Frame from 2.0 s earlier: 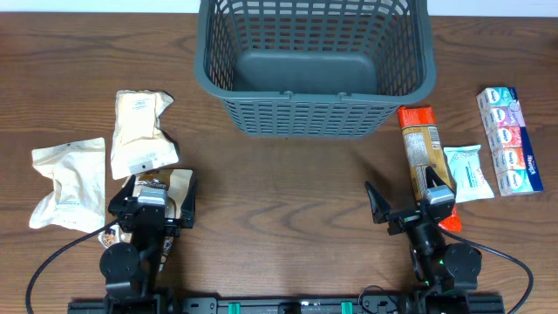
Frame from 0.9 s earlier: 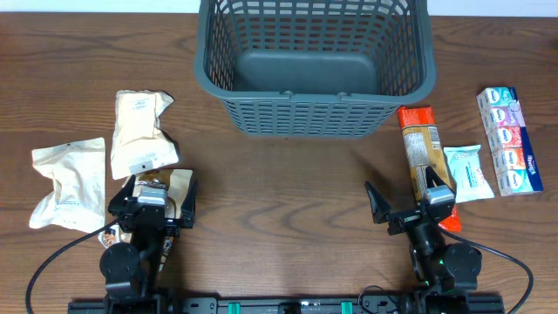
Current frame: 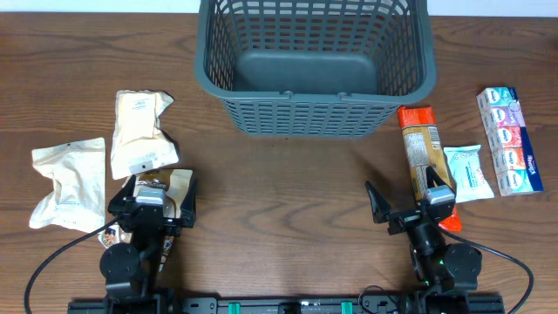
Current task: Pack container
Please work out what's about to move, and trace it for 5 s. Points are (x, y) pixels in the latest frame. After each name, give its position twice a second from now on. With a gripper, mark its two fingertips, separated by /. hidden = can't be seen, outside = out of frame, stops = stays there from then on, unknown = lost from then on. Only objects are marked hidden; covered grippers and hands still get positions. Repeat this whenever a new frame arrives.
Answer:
robot's left gripper: (138, 176)/(186, 181) (125, 162)/(179, 169) (125, 108)/(183, 126) (121, 97)/(182, 119) (100, 109)/(166, 121) (101, 150)/(162, 159) (119, 166)/(173, 172) (105, 168)/(160, 168) (105, 168)/(160, 168) (105, 168)/(160, 168) (111, 167)/(163, 166)
robot's right gripper: (376, 181)/(420, 171) (392, 176)/(445, 160) (428, 176)/(495, 149) (429, 129)/(484, 107) (450, 107)/(516, 107) (493, 140)/outside (506, 145)/outside (534, 152)/outside (529, 144)/outside (537, 124)/outside (507, 131)/(550, 141)

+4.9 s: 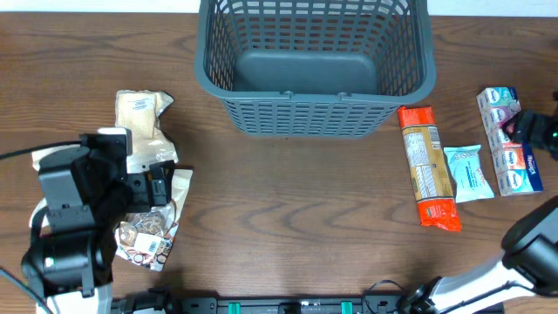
multicoloured tissue multipack: (510, 140) (510, 140) (511, 137) (512, 134) (509, 46) (414, 21) (320, 38) (319, 55) (318, 86) (312, 122) (312, 122)
robot's right gripper: (513, 128)/(556, 139) (504, 132)/(547, 135) (491, 143)/(525, 146) (506, 143)/(510, 143) (539, 12)/(545, 11) outside (318, 58)/(321, 54) (325, 69)/(327, 64) (323, 102)/(332, 64) (326, 27)/outside (482, 10)/(524, 33)

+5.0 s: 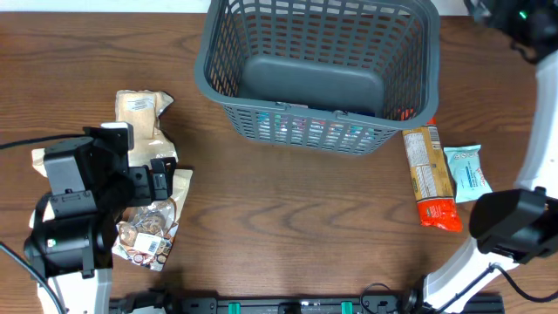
grey plastic basket: (317, 72) (317, 72) (317, 72) (317, 72) (317, 72) (317, 72) (317, 72) (317, 72) (317, 72) (326, 80) (329, 82)
orange-ended spaghetti packet: (429, 168) (429, 168) (429, 168) (429, 168) (429, 168) (431, 167) (450, 142) (486, 58) (394, 40) (354, 81) (339, 106)
small teal wipes packet: (468, 174) (468, 174) (468, 174) (468, 174) (468, 174) (469, 174) (472, 175) (480, 175) stops
robot's right gripper: (482, 10)/(524, 33) (485, 114)/(531, 139) (424, 157)/(464, 169) (405, 155)/(440, 146) (403, 165)/(438, 156) (424, 156)/(425, 156) (451, 150)/(452, 150) (524, 10)/(525, 10) outside (342, 94)/(344, 91) (336, 82)/(367, 44)

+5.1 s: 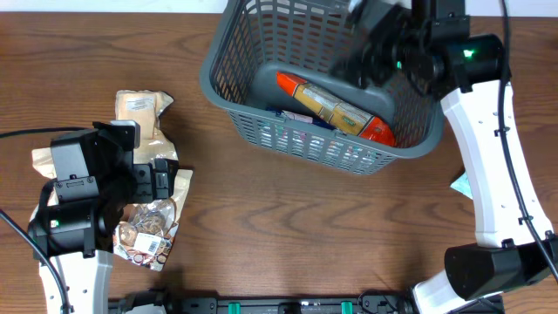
robot's right gripper: (340, 52)/(376, 22) (433, 22)/(437, 24) (478, 76)/(478, 76) (503, 108)/(503, 108) (492, 154)/(492, 154) (434, 175)/(434, 175) (417, 164)/(417, 164) (406, 180)/(406, 180) (396, 185)/(396, 185) (391, 173)/(391, 173) (388, 172)/(388, 172)

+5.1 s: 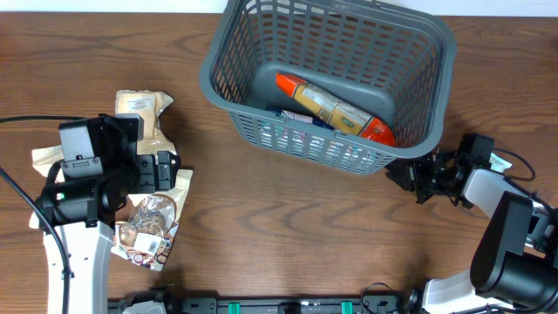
robot's right gripper: (388, 171)/(388, 171) (389, 166)/(389, 166) (390, 163)/(390, 163) (389, 153)/(389, 153) (391, 144)/(391, 144) (395, 137)/(395, 137) (406, 134)/(406, 134) (423, 128)/(423, 128) (477, 52)/(477, 52) (514, 19)/(522, 4) outside

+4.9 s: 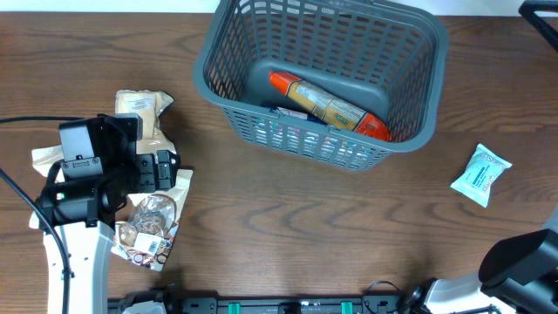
robot's right gripper: outside outside (536, 6)/(529, 52) (503, 99)/(536, 134) (497, 129)/(548, 142) (459, 166)/(501, 179) (454, 172)/(492, 186) (466, 174)/(502, 192) (465, 183)/(497, 202) (459, 186)/(488, 204) (460, 179)/(490, 196)

